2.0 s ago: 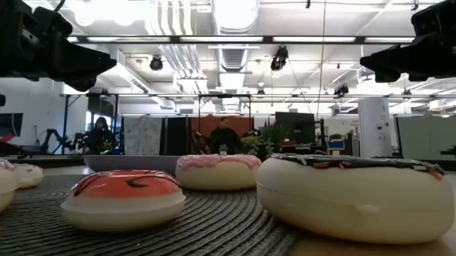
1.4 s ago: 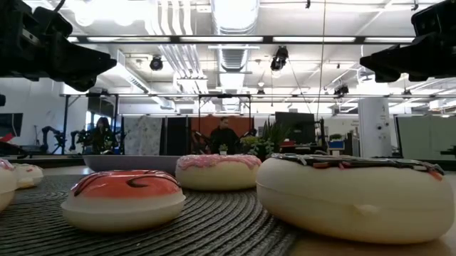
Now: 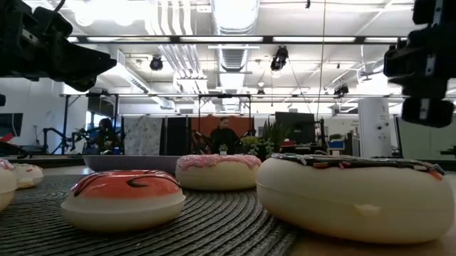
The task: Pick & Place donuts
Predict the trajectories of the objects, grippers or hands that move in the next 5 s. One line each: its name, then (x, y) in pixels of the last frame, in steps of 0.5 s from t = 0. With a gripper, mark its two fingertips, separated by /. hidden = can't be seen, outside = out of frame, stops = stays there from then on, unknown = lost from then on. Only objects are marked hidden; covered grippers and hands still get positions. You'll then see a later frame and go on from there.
small yellow-iced donut: hidden hidden hidden hidden hidden hidden hidden hidden hidden (394, 129) (382, 156)
robot's right gripper: (392, 62)/(391, 79) outside outside outside outside outside outside outside outside (393, 134)/(393, 134) (381, 161)/(382, 162)

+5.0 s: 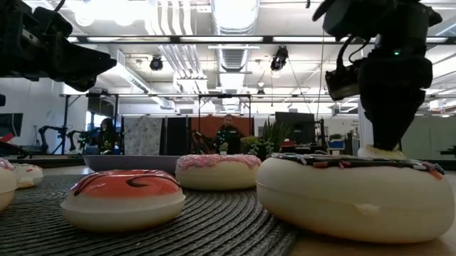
small yellow-iced donut: (382, 156) (374, 146) (376, 145) (377, 144) (373, 140) (362, 132) (352, 123) (352, 132) hidden hidden hidden
robot's left gripper: (113, 70)/(110, 67) (113, 70)/(110, 67) (115, 70)/(112, 67) (118, 32)/(116, 25) (174, 54)/(175, 46) (251, 80)/(254, 75) (327, 78)/(332, 71) (344, 126)/(350, 121) (316, 127)/(321, 123) (286, 118)/(290, 114) (282, 122)/(287, 119)
robot's right gripper: (381, 161)/(382, 162) (372, 148)/(371, 147) (375, 147)/(374, 146) (376, 147)/(375, 147) (376, 147)/(375, 147) (354, 133)/(362, 139) (346, 123)/(361, 134) (359, 126)/(372, 137) (445, 110)/(433, 121) outside outside

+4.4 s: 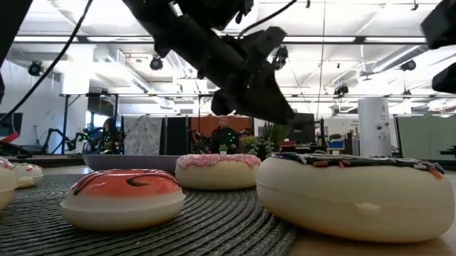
small pink donut with red drizzle: hidden hidden hidden hidden (341, 82) (329, 79) (317, 72) (311, 67) (307, 101) (315, 155) hidden
robot's left gripper: (286, 119)/(291, 116) (284, 120)/(288, 117) (282, 122)/(287, 119) (282, 122)/(287, 119) (316, 70)/(321, 63) (302, 74)/(316, 61) (302, 73)/(316, 60) (300, 74)/(314, 61) (300, 83)/(301, 83) (282, 110)/(282, 110) (284, 115)/(284, 115)
robot's right gripper: outside outside outside outside (352, 77)/(352, 78) (323, 68)/(326, 74) (313, 63)/(316, 68) (301, 54)/(304, 59) (308, 60)/(318, 74) (344, 54)/(358, 73) (418, 66)/(421, 90)

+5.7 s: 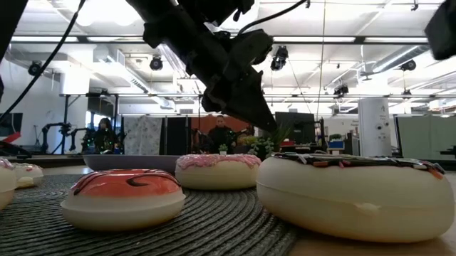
small white sprinkled donut: (19, 176) (19, 176) (19, 176) (19, 176) (19, 176) (19, 176) (19, 176) (19, 176) (19, 176) (21, 177) (85, 140)
small red donut with chocolate drizzle: (123, 201) (123, 201) (123, 201) (123, 201) (123, 201) (123, 201) (123, 201) (123, 201) (123, 201) (132, 201) (145, 203)
dark round woven placemat: (135, 212) (135, 212) (135, 212) (135, 212) (135, 212) (135, 212) (135, 212) (135, 212) (135, 212) (142, 212) (152, 213)
robot's left gripper: (273, 128)/(273, 128) (270, 130)/(270, 130) (266, 129)/(266, 129) (228, 108)/(228, 108) (194, 107)/(194, 107) (165, 121)/(165, 121) (29, 117)/(29, 117) (28, 135)/(19, 130) (25, 163)/(18, 158) (17, 186)/(8, 184) (43, 150)/(43, 150)
robot's right gripper: outside outside outside (389, 148)/(389, 149) (386, 152)/(386, 154) (398, 108)/(380, 116) (394, 134)/(370, 137) (390, 134)/(369, 137) (390, 133)/(369, 137) (385, 134)/(366, 136) (349, 80)/(346, 86)

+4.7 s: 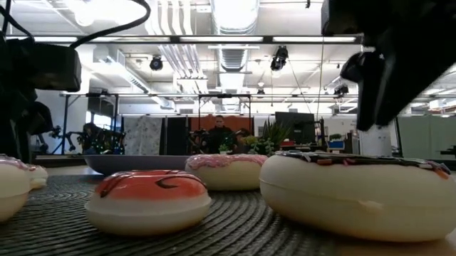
small white sprinkled donut: (24, 177) (139, 108) (281, 111) (298, 141) (307, 154) stops
small red donut with chocolate drizzle: (148, 203) (142, 203) (142, 203) (142, 203) (142, 203) (142, 203) (142, 203) (143, 198) (157, 182) (220, 127) (270, 82)
large chocolate sprinkled donut: (360, 196) (357, 196) (357, 196) (357, 196) (357, 196) (357, 196) (357, 196) (357, 196) (356, 196) (350, 195) (346, 194)
dark round woven placemat: (155, 213) (150, 213) (150, 213) (150, 213) (150, 213) (150, 213) (150, 213) (150, 213) (150, 213) (147, 213) (145, 213)
robot's left gripper: (18, 183)/(14, 183) (151, 110)/(151, 110) (280, 111)/(280, 111) (301, 151)/(303, 151) (277, 130)/(280, 128) (165, 114)/(159, 105) (137, 142)/(125, 131) (176, 162)/(173, 159) (160, 194)/(153, 193) (161, 183)/(161, 183) (280, 92)/(280, 92)
robot's right gripper: (379, 126)/(364, 130) (363, 75)/(364, 81) (365, 67)/(370, 73) (375, 68)/(379, 73) (387, 72)/(389, 76) (395, 67)/(389, 74) (384, 71)/(382, 78) (401, 68)/(392, 75) (408, 66)/(397, 73) (406, 77)/(398, 83) (395, 64)/(389, 70)

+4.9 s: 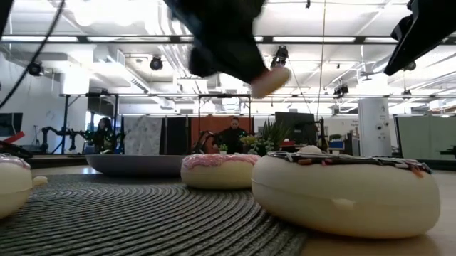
large pink sprinkled donut: (223, 171) (223, 171) (223, 171) (214, 172) (205, 172) (201, 173) (201, 174) (201, 175) (208, 173) (186, 154) (157, 132)
large chocolate sprinkled donut: (346, 194) (346, 194) (346, 194) (348, 199) (350, 204) (351, 206) (351, 206) (351, 206) (342, 202) stops
dark round woven placemat: (145, 213) (145, 213) (145, 213) (139, 213) (132, 214) stops
robot's left gripper: (266, 85)/(266, 85) (297, 125)/(297, 125) (303, 139)/(311, 137) (271, 115)/(277, 111) (214, 162)/(216, 158) (225, 125)/(228, 120) (213, 120)/(213, 113) (207, 161)/(205, 161) (208, 168)/(208, 169) (193, 121)/(193, 121) (158, 128)/(158, 128)
robot's right gripper: (394, 68)/(388, 74) (414, 52)/(408, 61) (417, 58)/(410, 67) (417, 61)/(409, 69) (418, 61)/(410, 69) (417, 61)/(410, 69) (417, 65)/(410, 73) (416, 67)/(411, 75) (417, 70)/(411, 77) (417, 73)/(412, 80) (418, 76)/(412, 82)

